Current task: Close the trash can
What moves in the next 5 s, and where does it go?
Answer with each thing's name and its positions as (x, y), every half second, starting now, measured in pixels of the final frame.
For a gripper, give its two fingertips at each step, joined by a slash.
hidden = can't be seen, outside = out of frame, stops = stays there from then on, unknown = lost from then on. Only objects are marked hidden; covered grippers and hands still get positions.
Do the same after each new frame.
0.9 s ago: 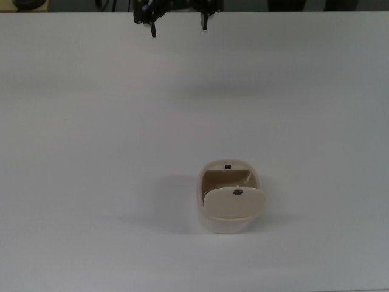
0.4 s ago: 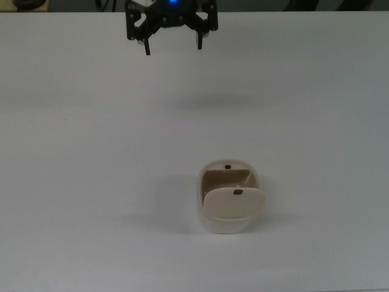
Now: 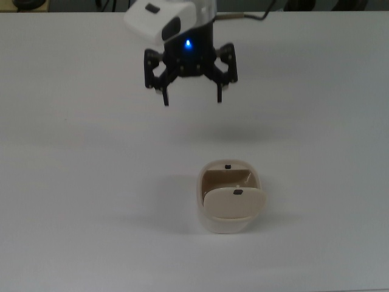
beige trash can lid: (235, 203) (235, 203) (235, 203) (235, 202) (235, 202) (234, 195) (232, 190) stops
gripper: (167, 105)/(216, 103) (192, 150)/(229, 154) (231, 167)/(238, 168) (240, 185)/(241, 185) (235, 199)/(235, 200) (234, 194)/(234, 194) (237, 165)/(238, 165) (225, 169)/(225, 169) (225, 169)/(225, 169) (228, 166)/(229, 166) (211, 108)/(214, 108)

